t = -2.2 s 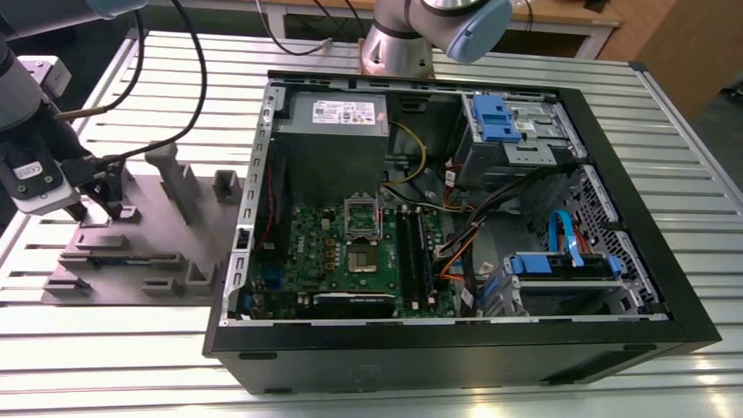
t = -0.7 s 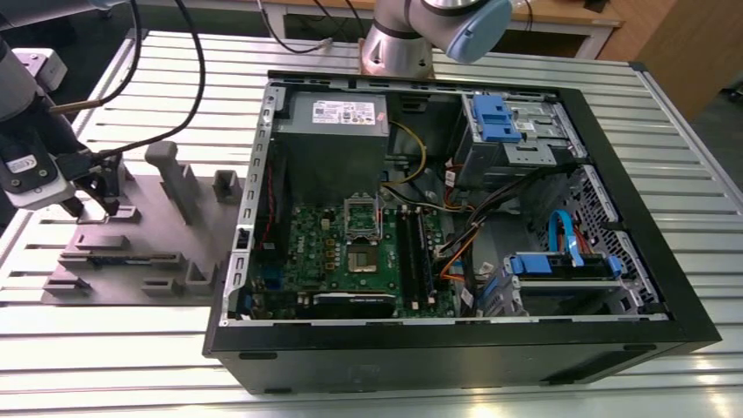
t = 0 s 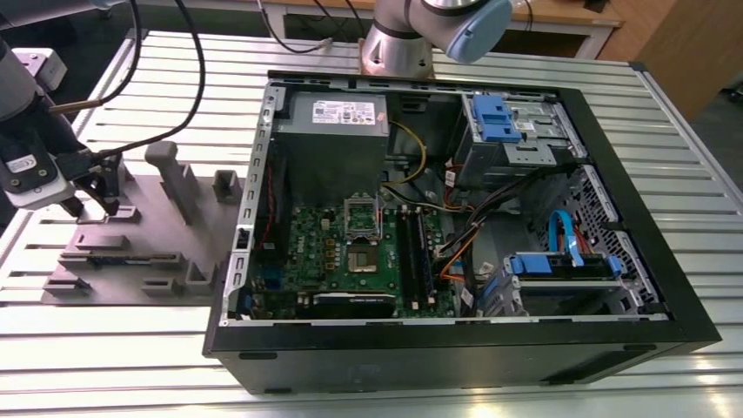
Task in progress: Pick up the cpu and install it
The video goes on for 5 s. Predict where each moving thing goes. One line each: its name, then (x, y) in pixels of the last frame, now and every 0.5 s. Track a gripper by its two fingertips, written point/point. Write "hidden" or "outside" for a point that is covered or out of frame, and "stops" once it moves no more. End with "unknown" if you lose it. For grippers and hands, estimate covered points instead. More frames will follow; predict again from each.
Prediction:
silver CPU chip: (91, 210) (89, 209) (88, 207) (87, 206) (85, 204) (84, 203) (83, 201) stops
gripper: (117, 220)/(86, 222) (116, 219)/(85, 221) (113, 216)/(81, 218) (111, 214)/(80, 216) (111, 214)/(80, 216) (111, 213)/(79, 215) (109, 211)/(77, 213) stops

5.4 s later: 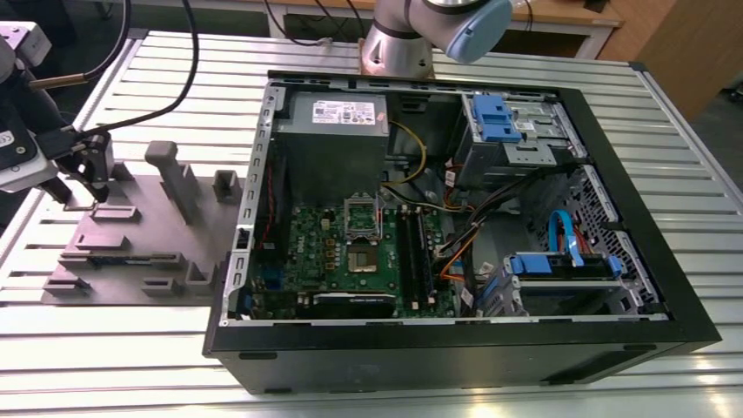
silver CPU chip: (79, 197) (79, 197) (78, 196) (76, 194) (75, 192) (73, 190) (71, 188) (68, 184) (66, 181) (63, 177) (61, 175)
gripper: (106, 207)/(73, 209) (106, 207)/(73, 209) (105, 206)/(72, 208) (103, 203)/(70, 205) (102, 202)/(68, 204) (101, 201)/(67, 203) (97, 197)/(63, 199) (92, 191)/(57, 192) (90, 188)/(54, 189) stops

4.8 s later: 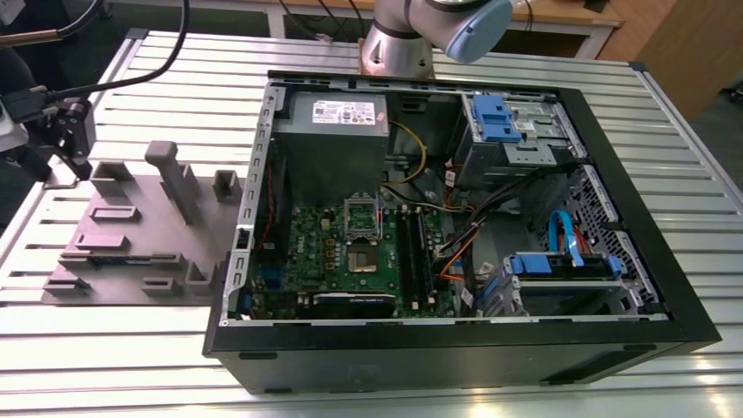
silver CPU chip: (62, 175) (60, 174) (59, 173) (57, 171) (55, 168) (53, 165) (50, 163) (45, 158) (40, 153) (35, 147) (30, 143)
gripper: (88, 186)/(53, 188) (86, 183)/(50, 185) (86, 183)/(50, 185) (85, 182)/(49, 184) (84, 180)/(47, 182) (81, 178)/(45, 179) (79, 175)/(42, 176) (75, 170)/(37, 171) (70, 164)/(32, 166) (66, 159)/(27, 161) (61, 154)/(21, 155)

